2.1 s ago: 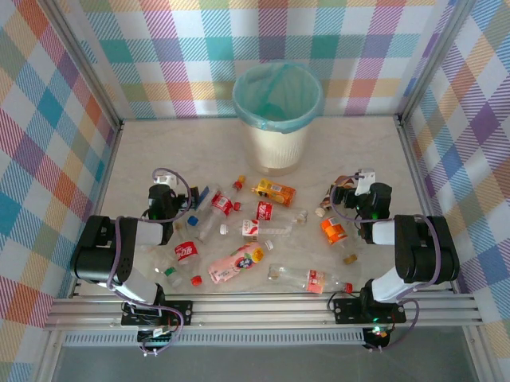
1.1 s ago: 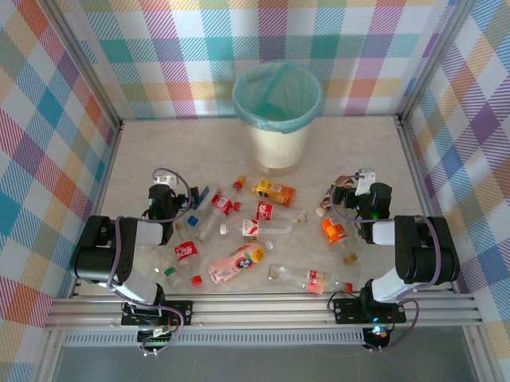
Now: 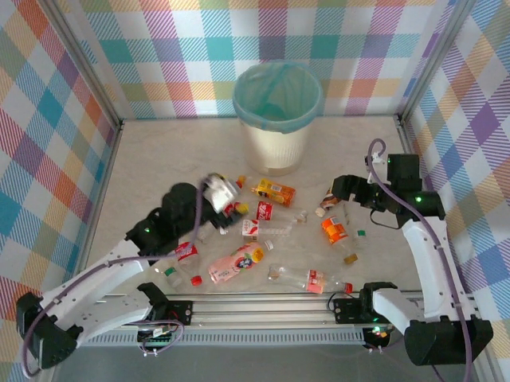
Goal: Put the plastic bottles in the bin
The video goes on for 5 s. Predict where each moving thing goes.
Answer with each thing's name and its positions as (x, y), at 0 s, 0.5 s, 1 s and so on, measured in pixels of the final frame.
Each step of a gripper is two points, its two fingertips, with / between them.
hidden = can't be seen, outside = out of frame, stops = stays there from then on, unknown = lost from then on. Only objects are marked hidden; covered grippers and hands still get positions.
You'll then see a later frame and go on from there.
clear bottle with pale red label: (307, 280) (307, 280) (307, 280) (308, 265) (309, 209) (287, 169) (284, 168) (280, 166) (274, 157) (269, 127) (273, 96)
robot's left gripper: (228, 181)/(245, 203) (287, 257)/(283, 287) (295, 261)/(290, 287) (292, 264)/(289, 280) (287, 209)/(292, 225) (269, 183)/(280, 195) (268, 182)/(278, 194) (264, 180)/(275, 192) (259, 179)/(272, 192) (227, 162)/(258, 180) (200, 161)/(234, 176)
robot's right gripper: (334, 187)/(355, 193) (336, 193)/(360, 200) (339, 191)/(365, 197) (343, 185)/(370, 189) (346, 149)/(370, 151) (332, 121)/(344, 124) (304, 122)/(317, 123) (298, 127)/(306, 127) (291, 124)/(296, 124) (289, 86)/(295, 86) (289, 45)/(297, 43)

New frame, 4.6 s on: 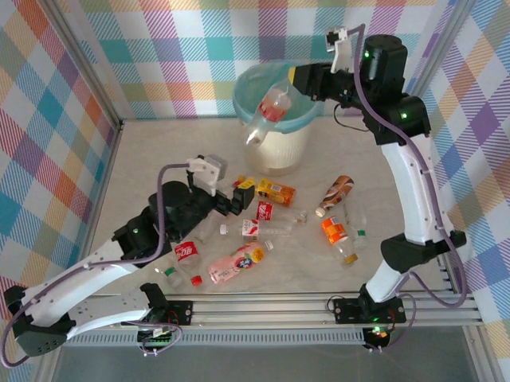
clear bottle with pale red label: (269, 113) (274, 91) (273, 99) (270, 120) (270, 126) stops
large cola bottle: (218, 211) (218, 211) (218, 211) (218, 211) (218, 211) (218, 211) (218, 211) (219, 212) (220, 212) (218, 208) (210, 177)
robot's left gripper: (219, 160)/(251, 178) (200, 163)/(234, 179) (187, 169)/(222, 178) (179, 181)/(214, 186) (183, 178)/(217, 185) (203, 189)/(233, 200) (198, 200)/(223, 207) (208, 213)/(223, 218) (209, 216)/(224, 222) (208, 214)/(220, 219) (197, 186)/(211, 192)
robot's right gripper: (291, 72)/(298, 71) (287, 46)/(295, 45) (274, 72)/(281, 70) (268, 94)/(275, 92) (274, 65)/(290, 60) (290, 116)/(304, 111) (292, 161)/(305, 158) (290, 161)/(303, 158) (289, 161)/(303, 158) (287, 159)/(301, 156) (280, 146)/(291, 143)

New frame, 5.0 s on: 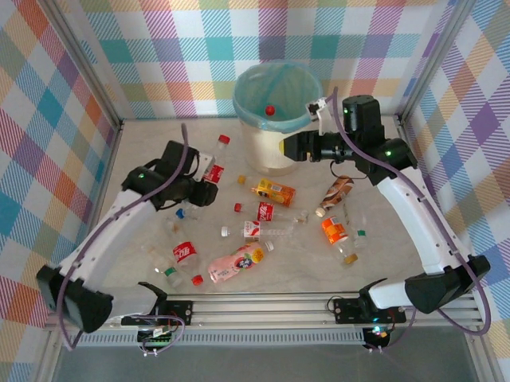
large cola bottle: (210, 177) (218, 172) (224, 177) (230, 173) (246, 114) (268, 90) (286, 111) (284, 118) (283, 122) stops
robot's left gripper: (198, 186)/(211, 192) (211, 182)/(222, 190) (221, 189)/(229, 199) (219, 188)/(229, 200) (195, 170)/(216, 191) (186, 165)/(210, 185) (186, 168)/(210, 188) (188, 171)/(212, 189) (189, 171)/(214, 188) (189, 185)/(213, 196) (177, 225)/(202, 220)
robot's right gripper: (280, 146)/(291, 144) (250, 141)/(259, 137) (236, 143)/(243, 138) (235, 144)/(238, 140) (250, 87)/(258, 80) (263, 56)/(272, 49) (282, 88)/(289, 83) (282, 106)/(290, 102) (275, 95)/(292, 88) (265, 98)/(283, 86) (265, 148)/(281, 139)

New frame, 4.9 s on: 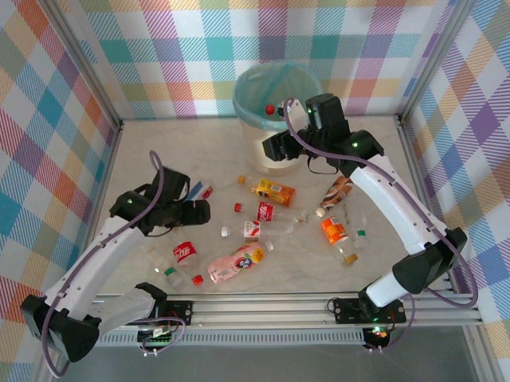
second large cola bottle: (182, 249) (182, 249) (184, 248) (184, 244) (174, 229) (170, 186) (205, 147) (247, 148) (256, 151) (259, 144) (264, 97)
clear bottle with green neck band: (161, 263) (161, 263) (160, 263) (156, 265) (152, 268) stops
robot's left gripper: (178, 215)/(204, 212) (173, 250)/(195, 240) (177, 254)/(198, 244) (181, 254)/(198, 245) (173, 238)/(188, 229) (156, 194)/(173, 189) (199, 152)/(215, 157) (239, 154)/(252, 165) (248, 160)/(261, 173) (236, 154)/(261, 176) (193, 147)/(227, 167)
robot's right gripper: (264, 144)/(280, 136) (264, 152)/(280, 143) (264, 154)/(280, 145) (264, 156)/(280, 146) (263, 156)/(280, 146) (260, 149)/(276, 139) (256, 138)/(268, 127) (253, 135)/(264, 120) (253, 135)/(264, 121) (256, 126)/(266, 117) (257, 65)/(276, 52)

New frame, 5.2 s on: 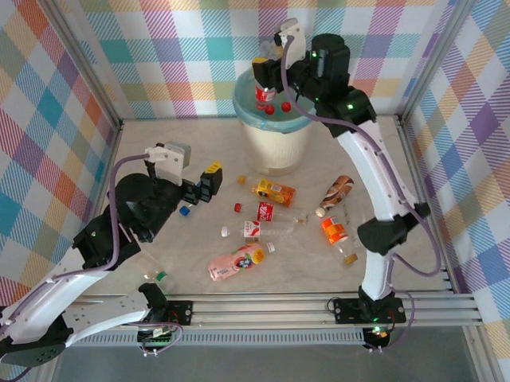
clear bottle with pale red label: (268, 127) (265, 123) (263, 119) stops
second large cola bottle: (267, 76) (269, 92) (270, 108) (273, 119) (276, 124) stops
clear bottle with white cap: (259, 229) (259, 229) (259, 229) (259, 229) (259, 229) (259, 229) (260, 228) (260, 226) (261, 225) (261, 224) (262, 208)
robot's left gripper: (181, 147)/(218, 161) (170, 158)/(206, 160) (169, 163)/(204, 162) (168, 164)/(203, 163) (172, 174)/(204, 172) (208, 207)/(231, 223) (240, 211)/(249, 231) (252, 219)/(257, 236) (253, 219)/(259, 238) (254, 221)/(258, 236) (254, 206)/(259, 221)
robot's right gripper: (257, 60)/(276, 49) (263, 69)/(280, 62) (253, 98)/(269, 91) (251, 99)/(269, 90) (255, 80)/(273, 71) (270, 155)/(287, 144) (286, 162)/(305, 149) (294, 164)/(316, 149) stops

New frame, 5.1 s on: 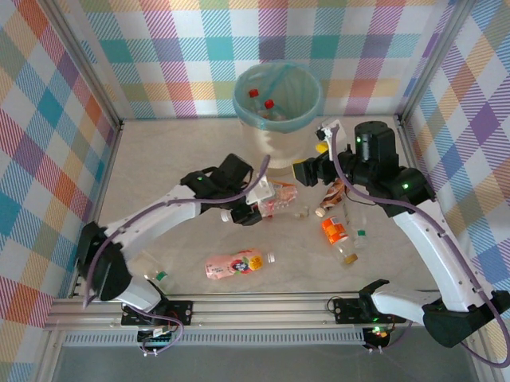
clear bottle with white cap: (262, 205) (273, 164) (266, 156) (266, 154) (274, 129) (282, 104) (286, 107) (283, 113) stops
slim cola bottle: (273, 208) (273, 213) stops
robot's left gripper: (253, 200)/(259, 215) (259, 168)/(269, 182) (258, 164)/(268, 178) (254, 160)/(270, 181) (224, 162)/(247, 191) (206, 171)/(233, 195) (209, 170)/(236, 193) (208, 171)/(235, 193) (204, 170)/(232, 190) (164, 172)/(200, 174) (142, 227)/(172, 213)
robot's right gripper: (294, 163)/(315, 149) (280, 148)/(297, 133) (273, 147)/(285, 138) (272, 140)/(281, 134) (278, 81)/(292, 73) (270, 70)/(287, 61) (277, 91)/(295, 85) (280, 99)/(299, 95) (275, 97)/(298, 93) (265, 74)/(291, 65) (237, 137)/(256, 121)

